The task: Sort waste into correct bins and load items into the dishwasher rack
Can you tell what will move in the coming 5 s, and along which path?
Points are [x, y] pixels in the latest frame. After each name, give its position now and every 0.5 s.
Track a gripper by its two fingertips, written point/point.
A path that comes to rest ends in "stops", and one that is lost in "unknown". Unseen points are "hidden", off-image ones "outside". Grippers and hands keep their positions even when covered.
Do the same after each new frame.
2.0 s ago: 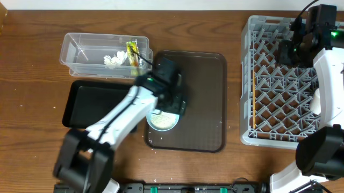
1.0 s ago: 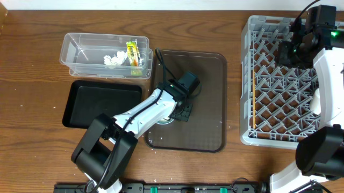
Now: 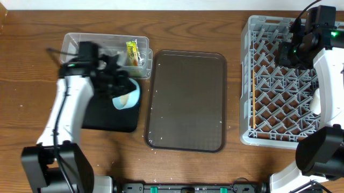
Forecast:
light blue bowl: [125, 94] [117, 91] [112, 87] [110, 88] [117, 89] [146, 90] [179, 90] [186, 89] [186, 87] [195, 71] [239, 52]
white rice: [124, 98] [109, 106] [109, 105] [109, 105] [109, 105] [109, 105] [109, 104] hidden hidden [109, 104] [109, 104]
robot's left gripper: [135, 87]/[136, 87] [115, 83]/[115, 82] [106, 78]/[106, 78] [104, 80]/[103, 80] [103, 80]/[103, 80] [154, 87]/[154, 87] [196, 95]/[197, 95] [174, 87]/[187, 91] [124, 92]/[140, 90] [119, 93]/[134, 90] [118, 93]/[134, 90]
robot's right gripper: [276, 60]/[289, 62] [276, 60]/[289, 62] [276, 60]/[288, 62] [276, 61]/[288, 63] [276, 61]/[288, 63] [276, 61]/[288, 63] [275, 61]/[288, 63] [256, 49]/[269, 50] [199, 70]/[211, 66] [204, 79]/[204, 79] [319, 6]/[319, 6]

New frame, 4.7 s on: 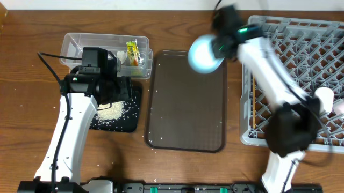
light blue bowl: [206, 54] [262, 51] [318, 48] hidden hidden hidden [303, 64] stops
robot's left gripper: [119, 93]/[134, 90] [118, 93]/[134, 90] [118, 93]/[134, 90] [118, 93]/[134, 90] [117, 93]/[135, 90] [111, 78]/[133, 75] [97, 102]/[120, 97] [94, 114]/[121, 112] stops
robot's right gripper: [230, 41]/[230, 41] outside outside [337, 50]/[337, 50] [299, 65]/[315, 65] [260, 43]/[286, 45] [257, 59]/[282, 65] [266, 71]/[295, 75] [259, 112]/[287, 118] [257, 121]/[285, 127] [256, 111]/[287, 109]

